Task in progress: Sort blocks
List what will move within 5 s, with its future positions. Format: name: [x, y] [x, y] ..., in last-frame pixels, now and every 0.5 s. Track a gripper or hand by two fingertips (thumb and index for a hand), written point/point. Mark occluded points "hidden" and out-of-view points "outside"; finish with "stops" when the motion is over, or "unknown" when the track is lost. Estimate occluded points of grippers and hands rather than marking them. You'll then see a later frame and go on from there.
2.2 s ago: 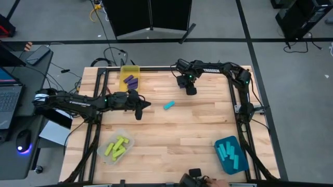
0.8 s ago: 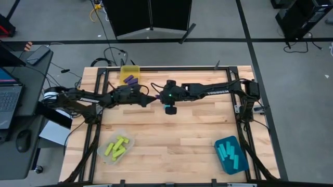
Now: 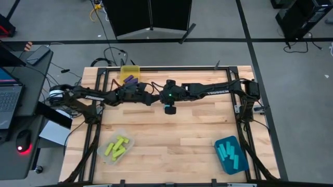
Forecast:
purple block: [161, 96] [161, 96] [156, 90] [148, 84] hidden hidden hidden hidden [125, 79] stops
robot's left gripper: [159, 97]/[161, 98] [160, 97]/[161, 97] [160, 94]/[160, 95] [149, 85]/[150, 86] [131, 78]/[132, 79] [130, 77]/[131, 78] [128, 76]/[132, 78] [133, 77]/[135, 79] [146, 89]/[146, 90] [147, 97]/[147, 98] [147, 98]/[147, 98]
robot's right gripper: [162, 99]/[162, 96] [163, 100]/[163, 96] [164, 97]/[165, 91] [169, 91]/[171, 86] [173, 92]/[173, 91] [173, 92]/[174, 92] [174, 92]/[174, 91] [173, 95]/[173, 94] [168, 102]/[168, 101] [169, 107]/[168, 103] [171, 108]/[169, 102]

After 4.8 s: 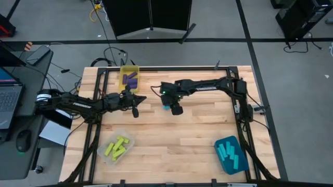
teal block: [169, 105] hidden hidden hidden [177, 113] [194, 122] hidden hidden hidden hidden [222, 149]
robot's right gripper: [170, 107]/[168, 102] [171, 109]/[168, 103] [172, 111]/[170, 107] [173, 110]/[172, 106] [182, 118]/[182, 114] [204, 130]/[205, 127] [225, 149]/[229, 147] [223, 150]/[227, 149] [222, 150]/[227, 147] [225, 145]/[227, 142] [208, 126]/[208, 126]

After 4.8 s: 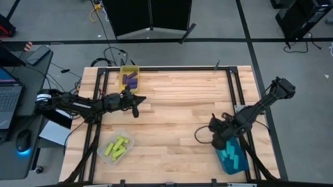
robot's left gripper: [146, 98]/[147, 98] [147, 97]/[147, 98] [147, 97]/[147, 98] [147, 97]/[147, 98] [147, 97]/[147, 97] [141, 96]/[141, 97] [134, 101]/[134, 101] [130, 98]/[130, 99] stops
robot's right gripper: [217, 135]/[217, 134] [194, 114]/[194, 114] [181, 99]/[181, 99] [187, 100]/[187, 100] [199, 99]/[199, 99] [203, 98]/[203, 98] [204, 97]/[204, 97] [203, 97]/[203, 97] [204, 96]/[204, 96] [210, 93]/[210, 93] [210, 91]/[210, 91]

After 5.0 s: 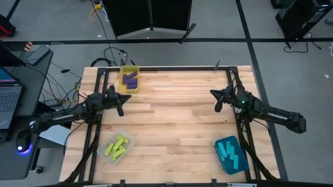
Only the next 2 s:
hand on the left: outside outside [28, 156]/[11, 141] [31, 145]/[19, 137] [31, 145]/[20, 137]

